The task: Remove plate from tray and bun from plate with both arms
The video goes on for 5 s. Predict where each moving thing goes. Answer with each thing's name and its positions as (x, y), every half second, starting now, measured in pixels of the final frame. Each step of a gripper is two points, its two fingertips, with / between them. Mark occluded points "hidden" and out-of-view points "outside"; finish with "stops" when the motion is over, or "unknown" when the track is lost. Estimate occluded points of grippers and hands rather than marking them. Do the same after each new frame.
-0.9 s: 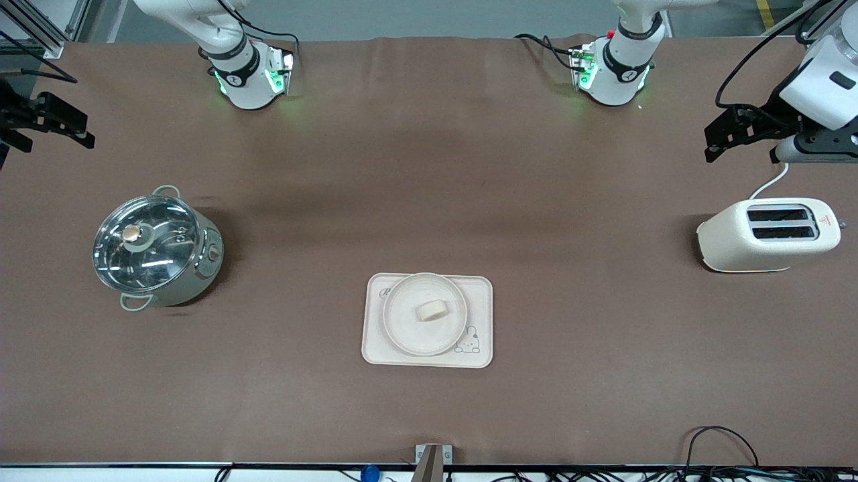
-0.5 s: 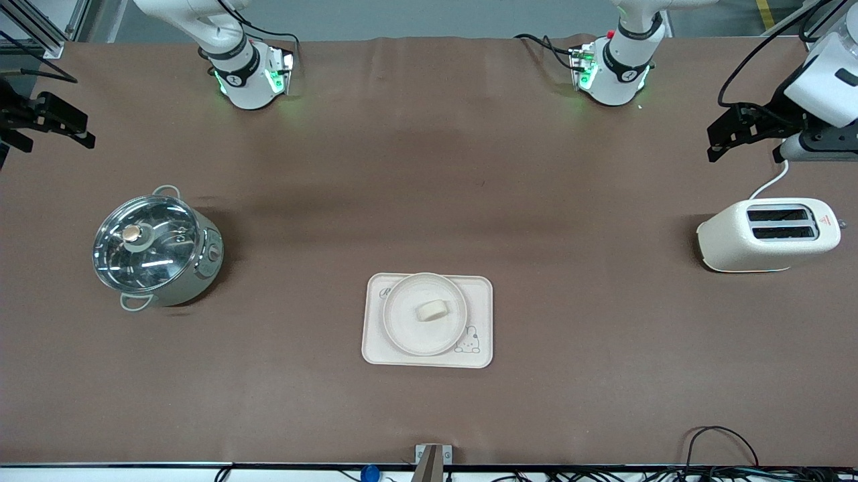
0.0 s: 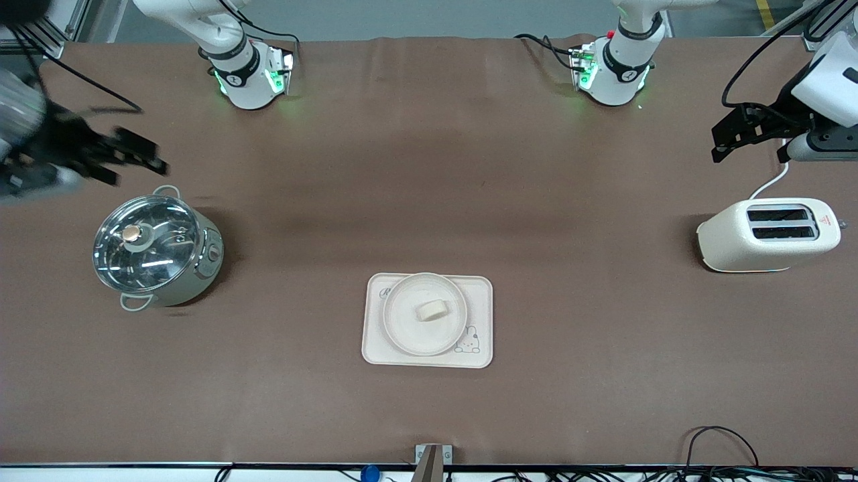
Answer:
round cream plate: (425, 315) (425, 315) (425, 315) (425, 315) (430, 316) (433, 300) (426, 238) (428, 223) stops
small white bun: (432, 311) (432, 311) (432, 311) (432, 311) (436, 312) (439, 296) (432, 234) (433, 219) (435, 219) (436, 220) hidden
robot's left gripper: (716, 158)/(776, 158) (715, 162)/(775, 161) (714, 165)/(773, 165) (714, 166)/(773, 166) (712, 167)/(771, 167) (711, 168)/(770, 168) (704, 170)/(762, 171) (682, 191)/(736, 191) (622, 228)/(670, 223) (532, 249)/(574, 239) (445, 249)/(478, 232)
robot's right gripper: (120, 180)/(166, 171) (304, 271)/(340, 267) (347, 303)/(379, 304) (374, 308)/(393, 308) (391, 312)/(392, 312) (393, 302)/(394, 302) (387, 240)/(388, 239) (390, 224)/(392, 223) (378, 230)/(397, 226) (335, 239)/(367, 236) (241, 229)/(279, 224)

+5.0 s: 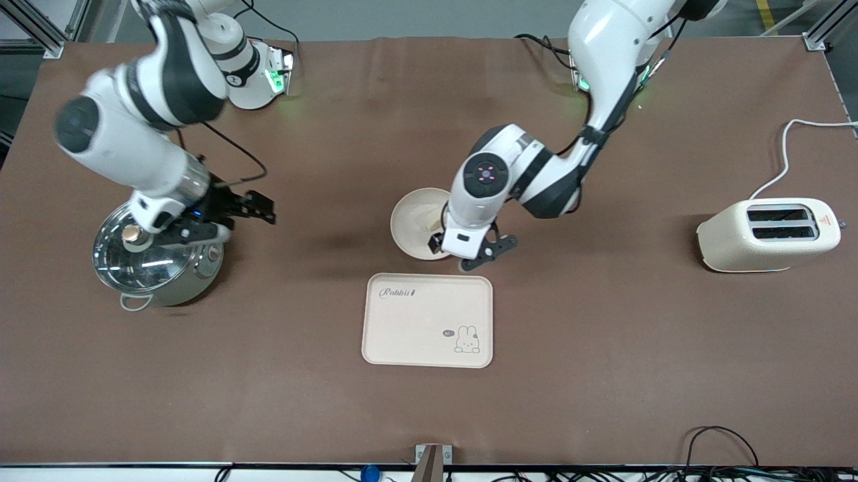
robot's left gripper: (442, 249)/(474, 232) (425, 236)/(453, 217) (423, 229)/(446, 212) (428, 225)/(439, 216) (439, 244)/(450, 234) (536, 291)/(547, 280) (607, 309)/(618, 296) (602, 313)/(623, 290) (616, 328)/(645, 304) (695, 292)/(744, 280) (719, 202)/(780, 199)
robot's right gripper: (234, 226)/(273, 221) (160, 194)/(208, 187) (88, 179)/(142, 178) (32, 172)/(86, 177) (37, 172)/(91, 177) (36, 172)/(91, 177) (37, 172)/(91, 177) (40, 171)/(94, 175) stops

